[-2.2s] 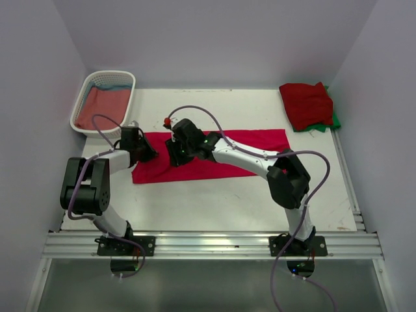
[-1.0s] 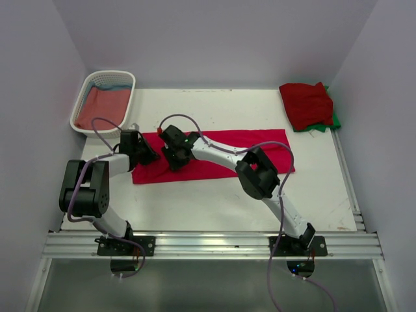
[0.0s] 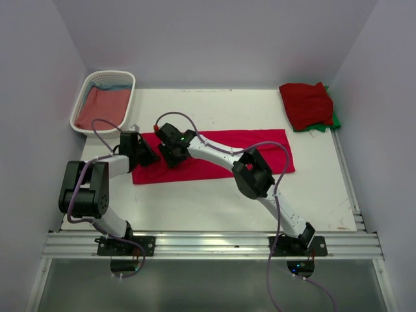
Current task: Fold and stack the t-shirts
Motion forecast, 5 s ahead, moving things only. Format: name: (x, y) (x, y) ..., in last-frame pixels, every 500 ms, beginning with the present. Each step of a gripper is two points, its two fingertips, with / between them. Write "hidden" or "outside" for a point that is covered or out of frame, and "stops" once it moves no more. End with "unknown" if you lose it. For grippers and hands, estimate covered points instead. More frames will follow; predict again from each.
robot's left gripper: (159, 157)/(159, 157) (159, 157)/(159, 157) (159, 157)/(159, 157) (159, 157)/(159, 157) (158, 157)/(158, 157) (158, 157)/(158, 157) (158, 157)/(158, 157) (158, 157)/(158, 157) (155, 151)/(155, 151) (162, 156)/(162, 156) (169, 162)/(169, 162)
robot's right gripper: (170, 166)/(176, 163) (173, 166)/(179, 162) (174, 165)/(178, 163) (173, 165)/(177, 163) (175, 164)/(175, 164) (177, 160)/(177, 160) (185, 162)/(185, 162) (189, 173)/(198, 166) (196, 163)/(206, 158) (242, 143)/(242, 143) (241, 148)/(241, 148)

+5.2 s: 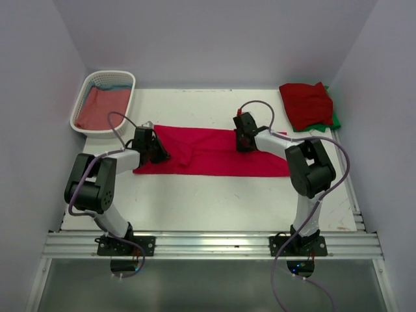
bright pink-red t-shirt: (215, 152) (213, 159) (211, 166) (209, 170) (209, 170) (213, 165) (221, 152) stops
robot's left gripper: (169, 156)/(169, 156) (182, 121)/(182, 121) (199, 116)/(199, 116) (195, 79)/(195, 79) (191, 123)/(191, 123) (190, 126)/(190, 126) (196, 107)/(196, 107) (187, 85)/(187, 84) (193, 187)/(195, 187) (189, 203)/(195, 203) (191, 215)/(197, 214)
robot's right gripper: (241, 151)/(241, 151) (223, 182)/(223, 182) (212, 194)/(212, 194) (205, 180)/(205, 180) (218, 129)/(218, 129) (222, 128)/(222, 128) (232, 113)/(232, 113) (239, 113)/(251, 114) (246, 177)/(246, 177) (249, 198)/(257, 201) (251, 211)/(258, 215)

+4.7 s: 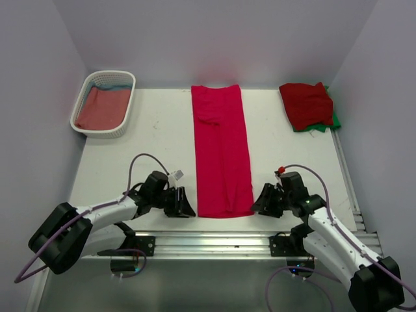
bright pink-red t-shirt: (222, 151) (222, 151) (222, 151) (222, 157) (221, 155) (220, 145) (219, 138) (219, 132) (219, 131) (219, 131) (217, 138)
robot's left gripper: (189, 215)/(195, 214) (195, 215)/(200, 214) (198, 215)/(201, 214) (199, 222)/(199, 222) (195, 212)/(195, 212) (195, 184)/(195, 184) (191, 163)/(191, 163) (177, 107)/(194, 103) (178, 125)/(195, 122) (200, 142)/(200, 142) (198, 170)/(198, 170)
robot's right gripper: (251, 208)/(258, 212) (250, 210)/(257, 214) (251, 210)/(252, 211) (255, 215)/(255, 215) (255, 210)/(255, 210) (250, 181)/(250, 181) (244, 156)/(244, 156) (232, 109)/(252, 114) (243, 128)/(263, 132) (249, 150)/(249, 150) (250, 152)/(250, 152)

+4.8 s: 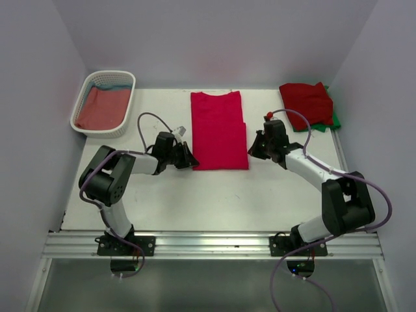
bright pink-red t-shirt: (219, 131) (213, 148) (210, 154) (210, 154) (211, 155) (215, 166) (216, 168) (212, 159) (214, 140) stops
robot's left gripper: (199, 163)/(199, 163) (198, 183)/(198, 183) (184, 187)/(195, 187) (187, 196)/(197, 195) (195, 194)/(196, 194) (191, 206)/(191, 206) (187, 193)/(187, 193) (182, 154)/(182, 154) (191, 118)/(196, 117) (172, 110)/(189, 107) (176, 139)/(192, 136)
robot's right gripper: (249, 152)/(249, 152) (251, 154)/(251, 154) (244, 180)/(255, 183) (242, 191)/(249, 193) (240, 187)/(240, 187) (246, 199)/(246, 199) (248, 185)/(248, 185) (237, 143)/(237, 143) (233, 116)/(240, 118) (234, 118)/(254, 121) (237, 131)/(252, 138)

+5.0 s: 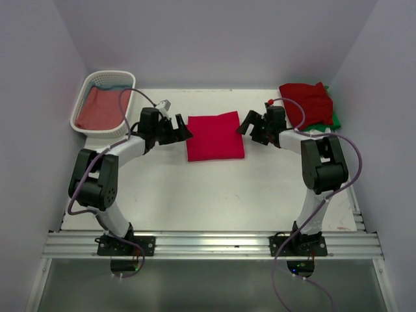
bright pink-red t-shirt: (214, 137) (214, 137) (213, 137) (210, 139) (211, 140) (215, 139) (285, 101) (321, 87) (309, 101) (306, 86) (301, 90)
dark red folded t-shirt: (307, 105) (307, 105) (307, 105) (307, 105) (307, 105) (307, 105) (307, 105) (306, 106) (302, 112) (300, 116) (300, 118)
green folded t-shirt: (313, 110) (313, 110) (313, 110) (313, 110) (313, 110) (313, 110) (313, 110) (313, 110) hidden (307, 120) hidden
robot's left gripper: (176, 139)/(192, 135) (223, 125)/(223, 125) (220, 144)/(220, 144) (217, 145)/(217, 145) (202, 141)/(208, 140) (174, 131)/(186, 129) (173, 152)/(183, 151) (175, 160)/(184, 159) (178, 164)/(186, 163) (178, 165)/(185, 164) (178, 168)/(184, 167)
robot's right gripper: (237, 131)/(252, 138) (232, 131)/(245, 138) (224, 132)/(238, 139) (217, 138)/(218, 139) (217, 142)/(218, 142) (225, 125)/(226, 126) (300, 68)/(300, 69) (311, 84)/(311, 85) (306, 105)/(306, 106) (309, 76)/(309, 77) (302, 84)/(302, 84)

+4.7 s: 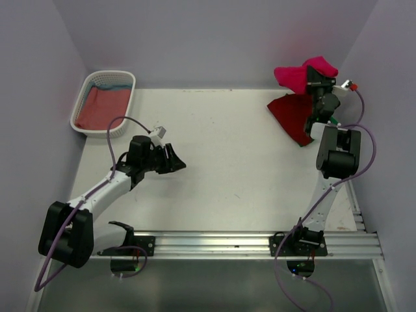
bright pink-red t-shirt: (305, 75) (299, 101) (299, 110) (301, 118) (303, 118) (301, 113) stops
robot's left gripper: (178, 166)/(185, 165) (178, 168)/(184, 167) (178, 169)/(184, 168) (178, 167)/(184, 167) (177, 168)/(183, 168) (177, 169)/(182, 169) (178, 171)/(182, 170) (171, 159)/(184, 160) (169, 156)/(185, 158) (169, 155)/(185, 158) (166, 154)/(183, 156)
robot's right gripper: (308, 67)/(308, 68) (296, 109)/(296, 110) (312, 107)/(313, 108) (313, 107)/(324, 125) (300, 99)/(312, 112) (299, 118)/(299, 118) (302, 108)/(302, 108) (302, 91)/(309, 99) (267, 128)/(284, 129) (248, 158)/(264, 158) (242, 164)/(258, 164)

